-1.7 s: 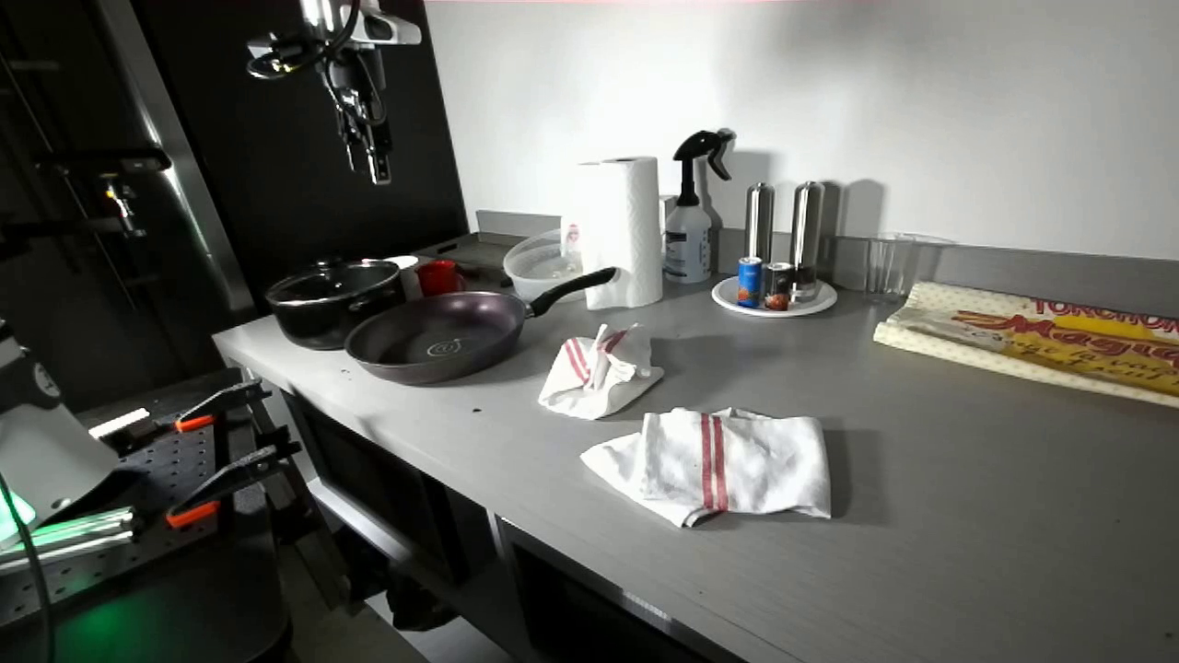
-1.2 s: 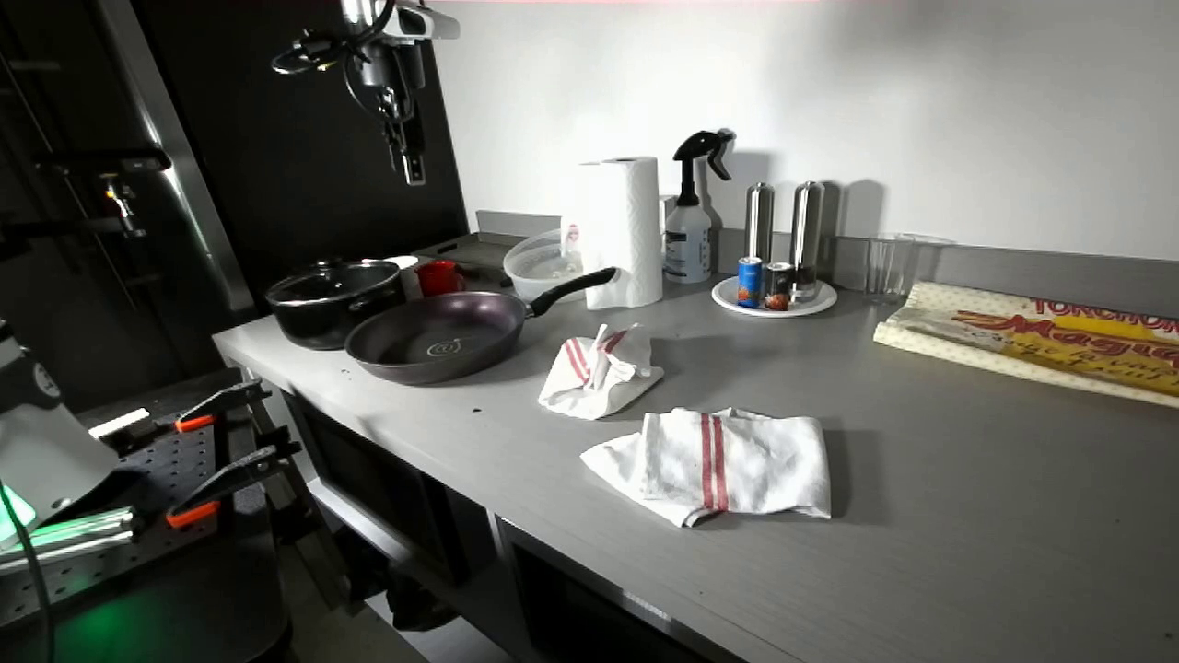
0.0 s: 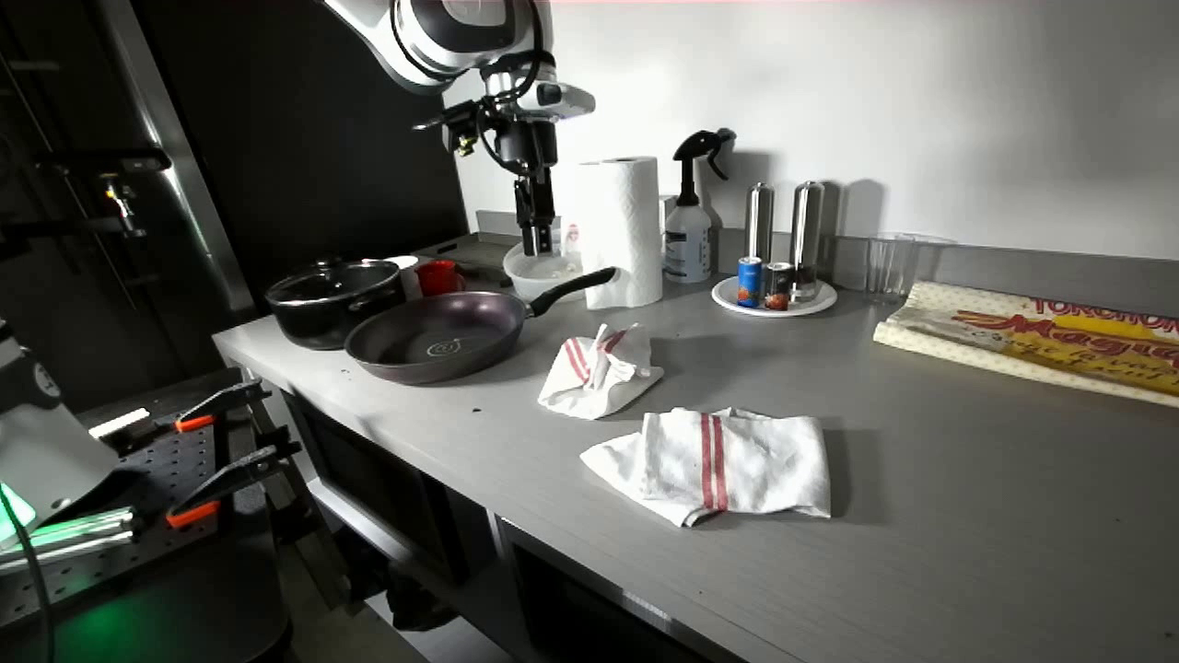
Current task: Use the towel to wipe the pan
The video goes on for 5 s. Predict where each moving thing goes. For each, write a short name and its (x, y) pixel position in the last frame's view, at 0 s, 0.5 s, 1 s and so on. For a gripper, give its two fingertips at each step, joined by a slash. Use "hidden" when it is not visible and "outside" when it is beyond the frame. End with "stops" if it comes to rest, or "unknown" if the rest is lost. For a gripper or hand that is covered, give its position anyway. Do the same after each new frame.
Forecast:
small white towel with red stripes: (601, 374) (601, 374) (601, 374) (601, 374) (601, 374) (601, 374) (603, 374) (604, 374) (605, 371) (593, 347) (545, 307)
gripper: (547, 257)/(535, 256) (606, 244)/(578, 263) (648, 277)/(602, 295) (665, 311)/(610, 322) (650, 330)/(594, 334) (634, 354)/(578, 351) (632, 377)/(587, 374) (620, 382)/(607, 381) (619, 375)/(610, 374) (601, 324)/(592, 325) (549, 276)/(540, 277)

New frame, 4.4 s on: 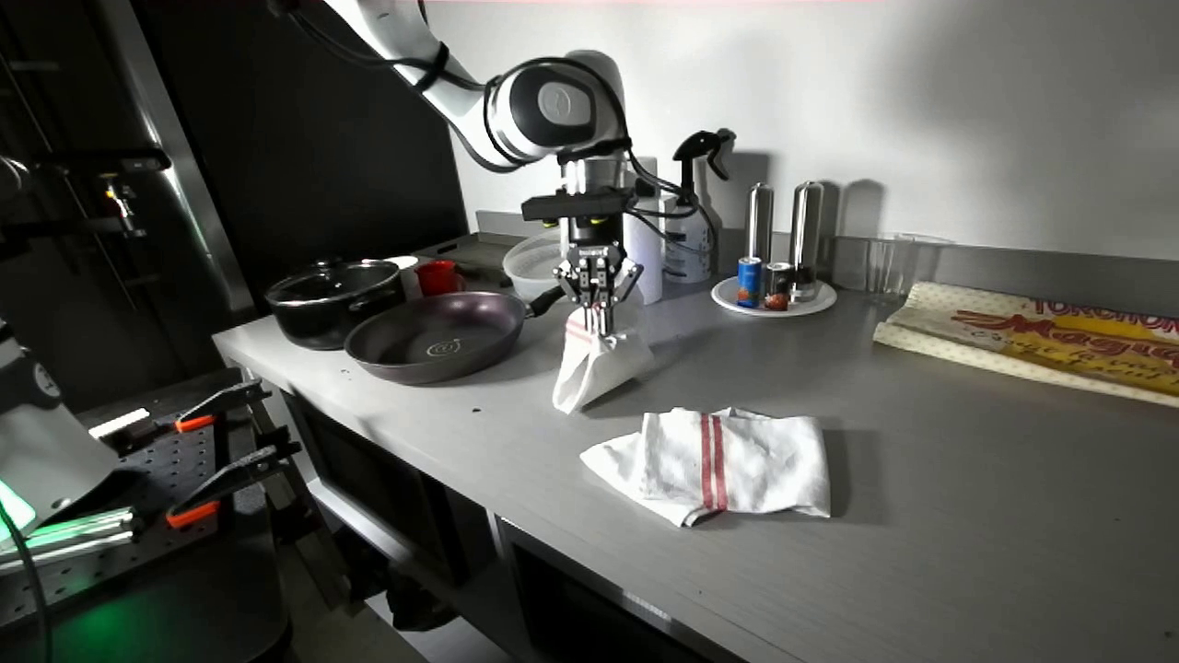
small white towel with red stripes: (601, 357) (559, 310) (488, 295) (440, 297) (425, 310) (428, 328) (433, 342) (446, 348) (456, 350) stops
gripper: (607, 336)/(598, 336) (562, 283)/(553, 284) (488, 264)/(480, 266) (429, 268)/(422, 270) (417, 284)/(410, 287) (426, 315)/(418, 317) (449, 349)/(441, 351) (475, 361)/(467, 363) (483, 370)/(476, 372) (490, 366)/(483, 368) (485, 356)/(478, 359)

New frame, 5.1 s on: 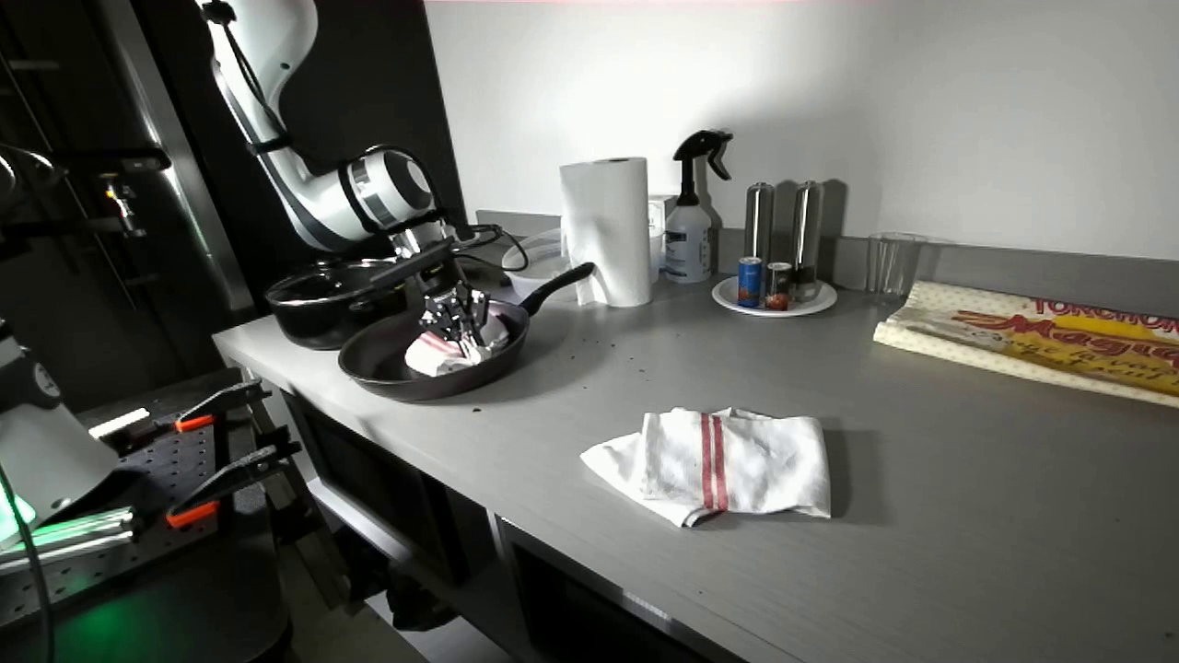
small white towel with red stripes: (457, 343) (434, 341) (417, 340) (406, 340) (407, 342) (397, 341) (405, 342) (420, 345) (436, 347) (425, 347) (405, 346)
gripper: (483, 354)/(476, 357) (462, 348)/(456, 351) (433, 346)/(427, 350) (434, 345)/(428, 349) (437, 347)/(430, 350) (427, 347)/(420, 351) (409, 349)/(403, 353) (417, 351)/(410, 355) (456, 363)/(448, 367) (466, 370)/(458, 373) (438, 360)/(431, 364)

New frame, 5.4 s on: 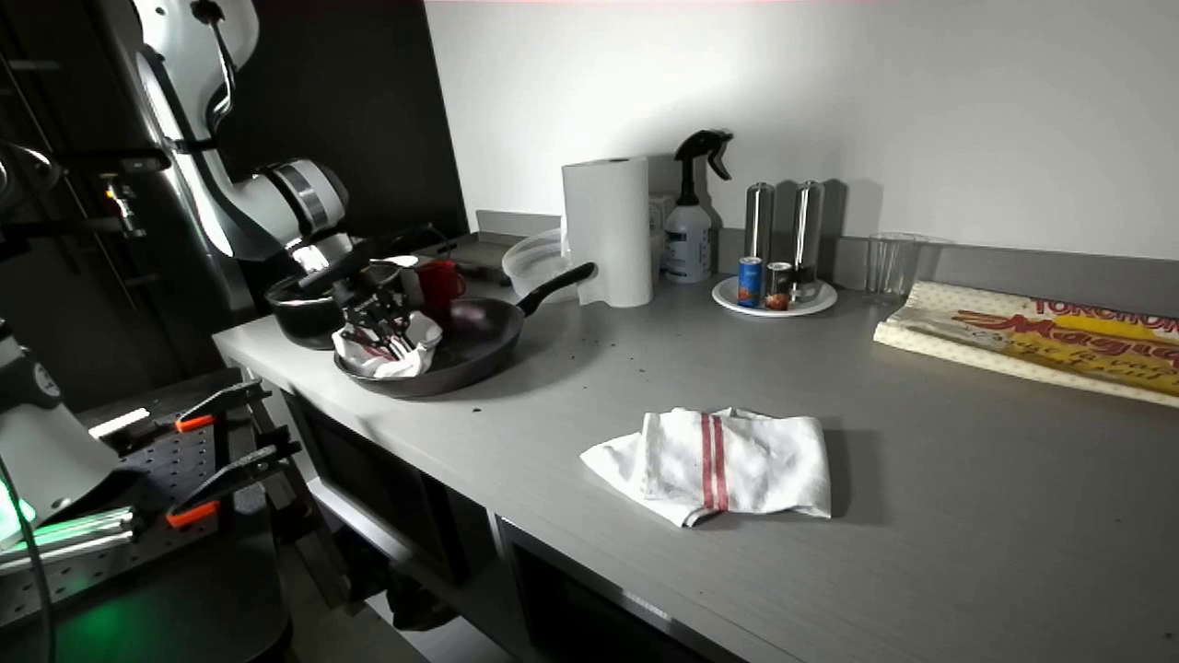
small white towel with red stripes: (389, 344) (400, 346) (455, 343) (433, 343) (411, 343) (392, 343) (417, 344) (436, 344) (433, 339) (455, 329) (481, 318)
gripper: (414, 354)/(407, 358) (428, 353)/(422, 358) (479, 362)/(472, 366) (474, 360)/(468, 364) (436, 349)/(429, 353) (413, 348)/(407, 353) (435, 350)/(429, 355) (465, 358)/(458, 362) (457, 349)/(450, 353) (460, 316)/(453, 320) (480, 295)/(473, 298)

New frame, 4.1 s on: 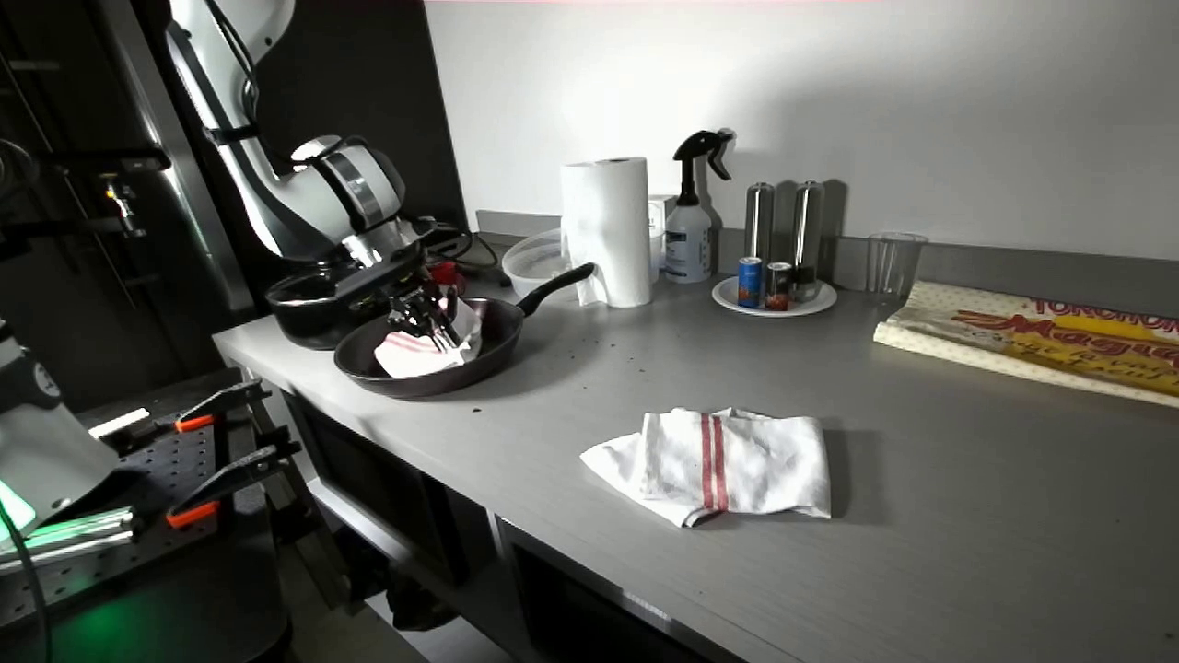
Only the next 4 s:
small white towel with red stripes: (433, 339) (458, 328) (484, 317) (506, 313) (522, 325) (545, 344) (554, 372) (548, 390) (548, 392)
gripper: (456, 346)/(449, 349) (462, 312)/(455, 315) (483, 295)/(476, 297) (506, 315)/(500, 315) (520, 323)/(514, 322) (541, 328)/(535, 325) (544, 366)/(539, 363) (543, 407)/(537, 403) (550, 407)/(530, 393)

